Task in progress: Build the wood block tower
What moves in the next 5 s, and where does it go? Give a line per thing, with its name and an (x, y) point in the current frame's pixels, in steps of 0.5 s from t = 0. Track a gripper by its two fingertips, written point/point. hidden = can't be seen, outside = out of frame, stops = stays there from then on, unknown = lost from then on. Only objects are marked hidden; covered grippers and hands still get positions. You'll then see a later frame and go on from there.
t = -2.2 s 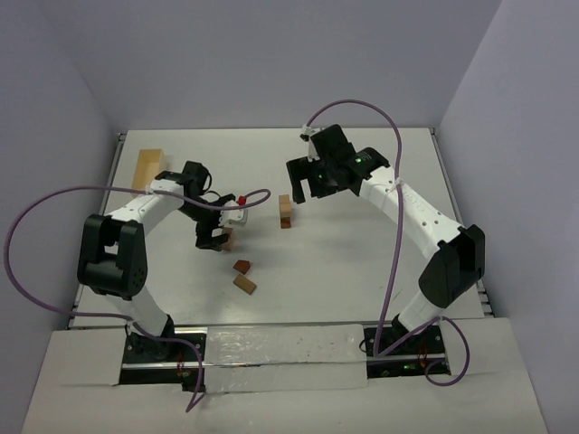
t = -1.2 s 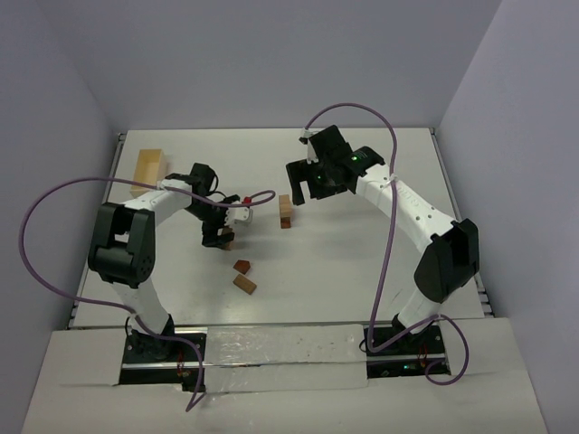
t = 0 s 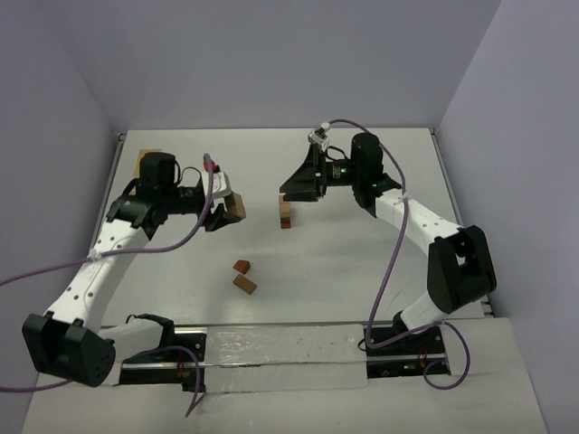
light wood block: (235, 206) (239, 206) (264, 188) (272, 196) (281, 198) (284, 199) stops
robot's left gripper: (237, 197)/(241, 218) (240, 197)/(245, 218) (265, 181)/(267, 197) (272, 187)/(274, 203) (281, 192)/(283, 207) (283, 192)/(284, 207) stops
robot's right gripper: (280, 189)/(283, 197) (280, 181)/(277, 189) (328, 171)/(342, 180) (336, 176)/(354, 182) (341, 168)/(361, 171) stops

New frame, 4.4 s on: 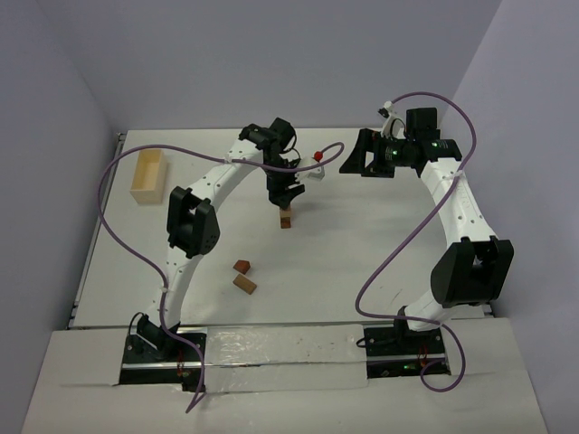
robot's left gripper: (286, 194)/(287, 209) (286, 195)/(287, 210) (286, 195)/(287, 210) (287, 194)/(288, 210) (285, 195)/(286, 217) (286, 178)/(288, 204) (234, 144)/(255, 165) (228, 185)/(235, 186) (253, 197)/(259, 197) (267, 200)/(274, 200) (270, 202)/(277, 202)
robot's right gripper: (340, 170)/(361, 173) (340, 170)/(361, 173) (340, 170)/(361, 173) (340, 170)/(361, 173) (340, 170)/(360, 174) (337, 171)/(357, 174) (329, 175)/(351, 175) (320, 191)/(340, 192) (306, 195)/(325, 196) (295, 202)/(314, 202) (290, 202)/(309, 201)

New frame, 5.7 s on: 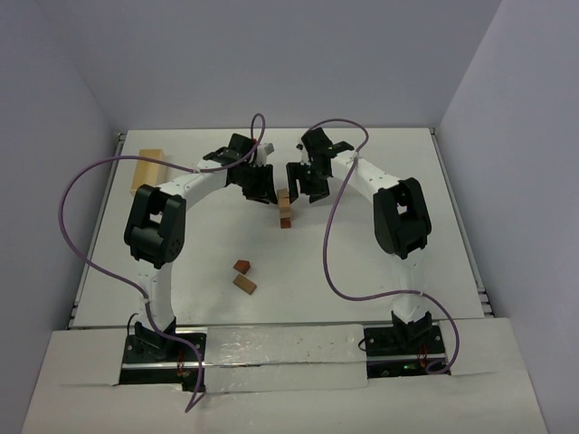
robot's left gripper: (270, 202)/(277, 202) (271, 202)/(278, 202) (271, 202)/(278, 201) (262, 194)/(270, 194) (262, 194)/(270, 194) (266, 196)/(274, 196) stops
robot's right gripper: (289, 203)/(309, 202) (291, 201)/(312, 200) (292, 201)/(312, 200) (301, 195)/(322, 195) (301, 188)/(322, 188) (294, 191)/(315, 191) (292, 192)/(313, 192) (292, 194)/(313, 193) stops

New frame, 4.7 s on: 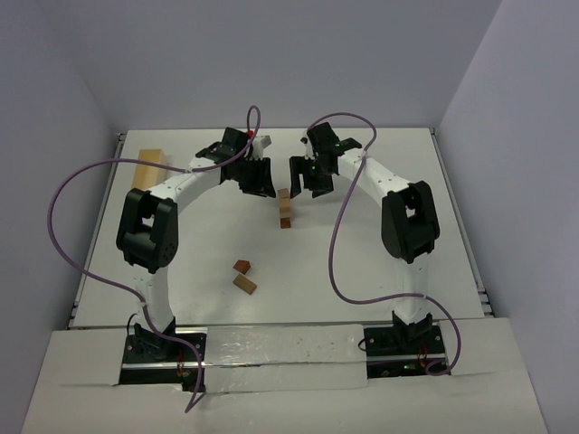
robot's left gripper: (268, 195)/(276, 196) (268, 196)/(276, 197) (268, 196)/(276, 197) (269, 197)/(276, 197) (269, 197)/(277, 197) (270, 196)/(278, 196) (259, 192)/(269, 192) (223, 197)/(242, 213) (234, 265)/(228, 291) (251, 273)/(241, 294) (257, 270)/(249, 289)
robot's right gripper: (291, 197)/(312, 196) (291, 197)/(312, 197) (291, 199)/(312, 199) (291, 200)/(312, 199) (290, 200)/(311, 199) (291, 200)/(312, 199) (299, 191)/(321, 191) (323, 185)/(351, 182) (332, 193)/(359, 190) stops

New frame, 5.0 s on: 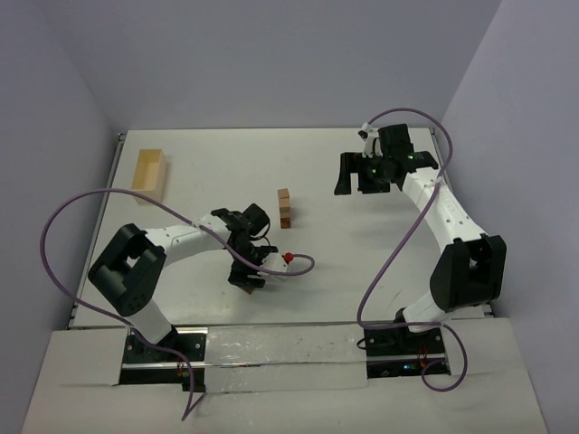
brown rectangular wood block: (245, 286) hidden hidden hidden (282, 239) (287, 193) (281, 187) (282, 189) (282, 191) stops
robot's left gripper: (257, 270)/(249, 290) (252, 274)/(243, 294) (246, 278)/(239, 296) (247, 283)/(246, 291) (279, 237)/(284, 243) (287, 187)/(295, 189) (278, 186)/(286, 185) (278, 189)/(286, 189) (278, 191)/(286, 190) (279, 194)/(287, 194) (279, 196)/(287, 195)
robot's right gripper: (336, 192)/(362, 191) (335, 194)/(361, 193) (335, 193)/(361, 193) (336, 193)/(361, 193) (341, 191)/(366, 192) (351, 187)/(377, 190) stops

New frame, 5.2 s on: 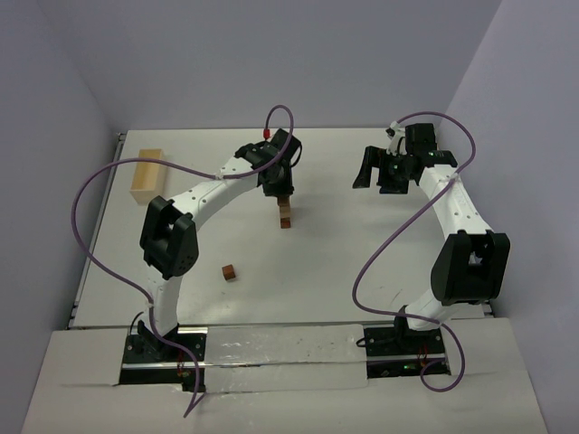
robot's left gripper: (279, 195)/(287, 194) (280, 195)/(288, 194) (273, 195)/(296, 193) (275, 188)/(298, 188) (246, 172)/(250, 172) (237, 191)/(241, 190) (237, 191)/(242, 191) (236, 191)/(243, 191) (237, 192)/(243, 191) (238, 192)/(243, 192) (228, 213)/(229, 214)
robot's right gripper: (354, 186)/(379, 191) (354, 186)/(379, 191) (353, 186)/(378, 191) (352, 186)/(377, 191) (329, 189)/(350, 190) (303, 190)/(324, 190) (296, 188)/(320, 187) (291, 191)/(317, 189) (291, 191)/(316, 189) (291, 191)/(316, 189) (322, 186)/(349, 187)

